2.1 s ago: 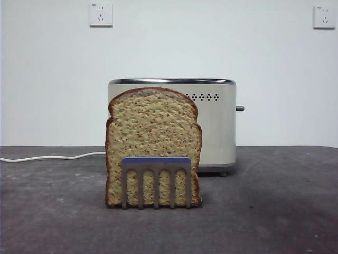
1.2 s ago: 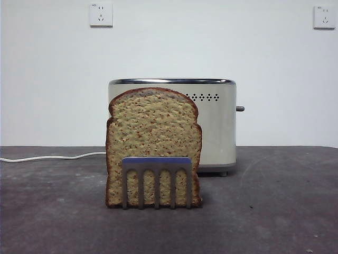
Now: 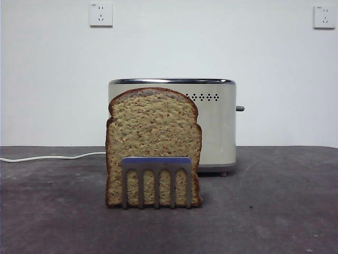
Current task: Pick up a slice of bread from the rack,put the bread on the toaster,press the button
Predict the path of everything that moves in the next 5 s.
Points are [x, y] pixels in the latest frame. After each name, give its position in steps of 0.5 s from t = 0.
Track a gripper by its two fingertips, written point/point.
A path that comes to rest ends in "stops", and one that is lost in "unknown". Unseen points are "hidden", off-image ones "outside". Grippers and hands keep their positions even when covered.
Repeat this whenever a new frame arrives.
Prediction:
slice of bread: [153, 148] [153, 148] [153, 148] [159, 127] [167, 77] [170, 14] [166, 41] [169, 62] [171, 91] stops
left gripper: outside outside [150, 89]/[153, 82] [158, 88]/[160, 85] [164, 62]/[165, 59] outside [163, 17]/[164, 15] [167, 30]/[167, 27] [167, 35]/[167, 28] [158, 16]/[168, 15] outside
right gripper: outside outside outside outside outside outside outside outside outside [267, 36]/[266, 34] [242, 77]/[242, 75]

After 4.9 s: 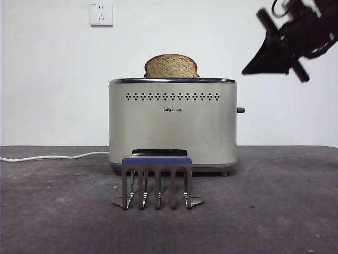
slice of bread: [171, 91] [171, 91] [171, 104] [171, 110] [171, 111] [170, 98] [170, 89] stops
gray toaster lever: [240, 110] [241, 111] [240, 123] [240, 131] [240, 133] [240, 118] [240, 108] stops
right gripper: [243, 74]/[242, 72] [239, 101]/[239, 99] [237, 118]/[237, 117] [237, 126]/[236, 124] [237, 129]/[236, 127] [248, 69]/[247, 68] outside outside outside outside outside

